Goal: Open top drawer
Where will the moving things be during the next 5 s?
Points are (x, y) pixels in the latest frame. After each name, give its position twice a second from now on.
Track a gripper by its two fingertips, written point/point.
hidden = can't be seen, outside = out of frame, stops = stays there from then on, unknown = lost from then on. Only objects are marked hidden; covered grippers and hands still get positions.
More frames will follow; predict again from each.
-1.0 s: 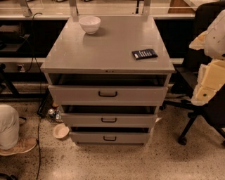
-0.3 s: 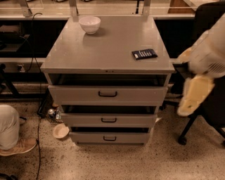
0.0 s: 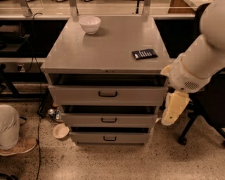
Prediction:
grey top drawer: (108, 91) (108, 91) (108, 91) (108, 91) (108, 91) (108, 91) (108, 91) (108, 91) (108, 92) (107, 97) (107, 99)
robot gripper with yellow fingers: (162, 73)/(166, 123) (141, 85)/(145, 130) (140, 85)/(142, 129) (136, 85)/(137, 125) (136, 83)/(134, 120) (135, 81)/(132, 116) (133, 79)/(129, 112) (131, 82)/(127, 113) (132, 86)/(129, 111) (133, 97)/(133, 110) (133, 102)/(133, 113)

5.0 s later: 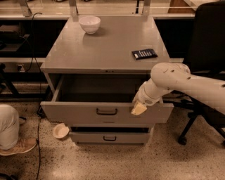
grey top drawer: (107, 99) (107, 99) (107, 102) (107, 104) (107, 106) (107, 108) (107, 109) stops
robot gripper with yellow fingers: (133, 102)/(133, 113) (133, 102)/(133, 114) (135, 106)/(135, 118) (137, 110)/(137, 122) (138, 114)/(138, 126) (139, 118)/(138, 131) (140, 120)/(139, 133) (141, 123)/(140, 136) (143, 123)/(143, 136) (153, 115)/(149, 138) (171, 97)/(161, 140)

